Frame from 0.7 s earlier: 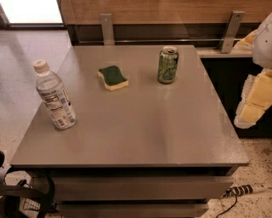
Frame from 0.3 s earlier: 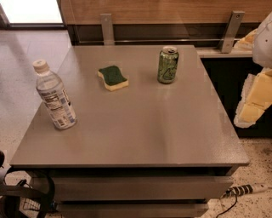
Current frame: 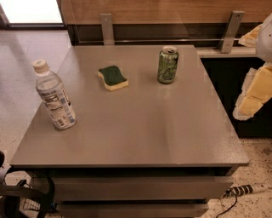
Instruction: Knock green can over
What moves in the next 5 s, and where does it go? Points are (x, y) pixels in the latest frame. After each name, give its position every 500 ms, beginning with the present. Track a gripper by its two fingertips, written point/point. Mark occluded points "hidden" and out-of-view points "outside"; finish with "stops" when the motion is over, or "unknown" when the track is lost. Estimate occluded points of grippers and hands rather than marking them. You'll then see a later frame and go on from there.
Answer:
green soda can: (168, 65) (168, 65) (168, 65) (168, 65) (168, 65) (168, 65) (167, 65) (166, 66) (165, 66) (162, 66) (161, 65)
robot gripper: (240, 117)/(240, 41) (231, 97)/(254, 35) (220, 82)/(253, 32) (207, 71)/(243, 30) (195, 59)/(234, 29) (178, 63)/(214, 38) (168, 65)/(198, 45) (163, 66)/(183, 52) (157, 66)/(168, 59) (156, 66)/(165, 59) (155, 66)/(164, 59)

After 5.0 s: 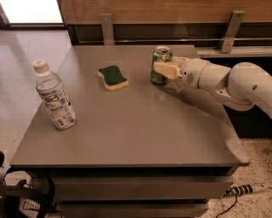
green soda can: (161, 65) (167, 57) (173, 50) (177, 47) (178, 51) (177, 58) (174, 63) (167, 71) (162, 80) (157, 82) (157, 82)
robot gripper: (155, 66)/(164, 59) (161, 59)/(169, 50) (166, 52)/(174, 44) (169, 50)/(177, 41) (170, 54)/(177, 45) (170, 62)/(177, 52) (167, 68)/(173, 59) (160, 77)/(167, 67) (154, 86)/(161, 75) (150, 88)/(158, 77) (150, 88)/(158, 77)

